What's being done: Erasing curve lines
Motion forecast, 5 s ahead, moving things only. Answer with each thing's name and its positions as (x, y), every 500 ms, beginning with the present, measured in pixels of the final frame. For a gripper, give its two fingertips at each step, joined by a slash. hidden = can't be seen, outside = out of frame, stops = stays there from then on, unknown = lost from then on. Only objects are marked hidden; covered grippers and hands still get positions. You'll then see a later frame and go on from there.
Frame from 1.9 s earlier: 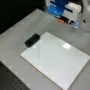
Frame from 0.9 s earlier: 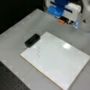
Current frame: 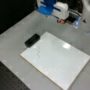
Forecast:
gripper: (48, 17)/(58, 22) (39, 17)/(49, 23) (31, 18)/(40, 23) (28, 21)/(37, 26) (26, 24)/(34, 30) (25, 25)/(34, 31) (25, 28)/(34, 33) (25, 30)/(34, 34) (25, 32)/(33, 37) (24, 34)/(33, 39) (25, 35)/(33, 40)

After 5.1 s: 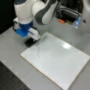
black whiteboard eraser: (32, 40) (32, 40) (32, 40) (32, 40) (32, 40) (32, 40) (32, 40) (32, 40) (32, 40) (32, 34) (32, 33)
gripper: (26, 35)/(34, 40) (27, 36)/(34, 41) (28, 36)/(36, 41) (29, 36)/(36, 41) (30, 37)/(37, 41) (30, 38)/(37, 43) (30, 38)/(37, 43) (31, 40)/(35, 43) (31, 40)/(35, 43) (31, 32)/(35, 35) (31, 32)/(35, 35)

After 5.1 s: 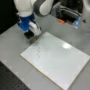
black whiteboard eraser: (32, 33) (35, 34) (36, 34) (36, 38) (36, 42) (38, 42) (39, 44) (39, 45) (40, 46) (41, 47) (41, 48)
gripper: (31, 31)/(35, 35) (34, 33)/(37, 37) (35, 33)/(37, 37) (35, 37)/(37, 41) (35, 40)/(37, 45) (37, 41)/(39, 45) (39, 42)/(41, 47) (39, 44)/(41, 48) (39, 45)/(41, 49) (40, 46)/(42, 51) (40, 47)/(42, 51)

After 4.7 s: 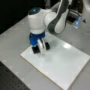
black whiteboard eraser: (41, 48) (41, 48) (40, 50) (39, 51) (40, 53) (39, 54) (40, 55) (40, 57) (42, 60) (45, 62) (49, 55)
gripper: (40, 47)/(42, 51) (40, 47)/(42, 51) (39, 48)/(41, 53) (38, 50)/(40, 54) (39, 51)/(41, 56) (39, 53)/(40, 58) (39, 53)/(40, 58) (39, 55)/(41, 60) (42, 58)/(43, 63) (44, 60)/(45, 66) (48, 55)/(49, 60)

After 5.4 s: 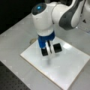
black whiteboard eraser: (52, 50) (47, 42) (41, 36) (36, 35) (34, 35) (32, 37) (32, 38) (32, 38) (32, 39) stops
gripper: (51, 48)/(52, 53) (46, 41)/(48, 46) (39, 34)/(42, 39) (34, 33)/(38, 36) (31, 33)/(36, 36) (30, 36)/(35, 39) (30, 37)/(35, 39) (30, 37)/(35, 40) (31, 37)/(35, 40) stops

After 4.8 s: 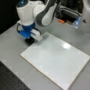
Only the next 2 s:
gripper: (31, 37)/(35, 40) (30, 37)/(37, 41) (29, 35)/(36, 40) (32, 32)/(39, 37) (39, 35)/(46, 40)

